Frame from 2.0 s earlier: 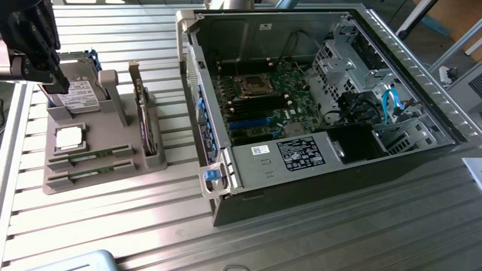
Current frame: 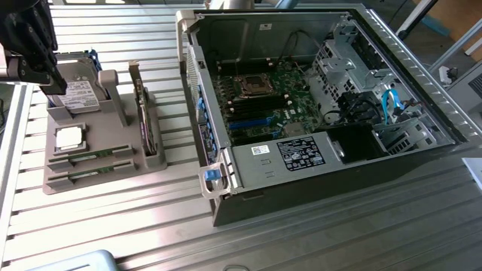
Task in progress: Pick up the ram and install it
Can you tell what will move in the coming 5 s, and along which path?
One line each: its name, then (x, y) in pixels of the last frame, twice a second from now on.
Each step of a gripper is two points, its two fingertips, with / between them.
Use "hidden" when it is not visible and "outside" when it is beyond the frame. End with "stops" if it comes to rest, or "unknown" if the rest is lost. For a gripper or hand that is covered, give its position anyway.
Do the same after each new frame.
gripper: (59, 88)/(59, 88) (59, 88)/(59, 89) (60, 90)/(60, 91) (61, 94)/(60, 94) (62, 98)/(62, 99) (64, 104)/(64, 104) (66, 110)/(66, 110) (68, 116)/(68, 117) (71, 121)/(70, 121) stops

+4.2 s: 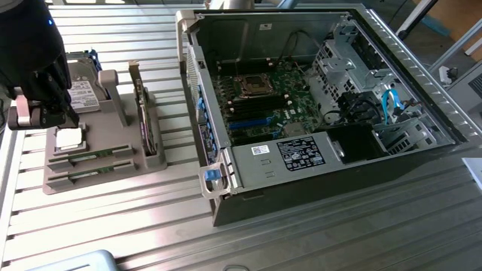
gripper: (71, 121)/(71, 122) (71, 121)/(71, 122) (71, 119)/(70, 124) (72, 115)/(70, 128) (72, 116)/(70, 128) (72, 116)/(71, 129) (72, 116)/(71, 129) (74, 120)/(73, 132) (77, 124)/(76, 136) (79, 127)/(78, 139) (81, 131)/(80, 143)

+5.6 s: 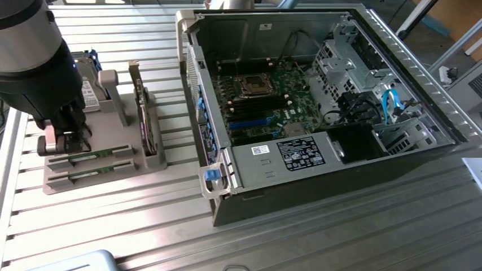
gripper: (84, 135)/(83, 147) (86, 138)/(85, 150) (87, 140)/(86, 151) (87, 140)/(87, 152) (89, 142)/(88, 154) (90, 145)/(90, 156) (92, 147)/(91, 158) (94, 149)/(93, 160) (95, 152)/(95, 163) (97, 154)/(96, 165) (98, 156)/(98, 167)

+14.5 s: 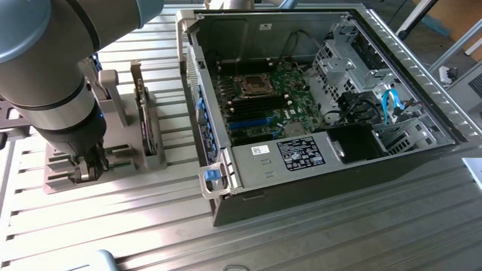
green RAM stick: (90, 172) (90, 171) (89, 171) (89, 170) (88, 169) (87, 167) (86, 166) (84, 164) (83, 162) (81, 160) (77, 156)
gripper: (102, 166)/(102, 167) (101, 165)/(101, 166) (101, 164)/(101, 165) (100, 163)/(100, 164) (99, 162)/(99, 163) (98, 161)/(98, 162) (97, 159)/(97, 160) (96, 158)/(96, 159) (94, 155)/(94, 156) (93, 153)/(93, 154) (91, 150)/(91, 151)

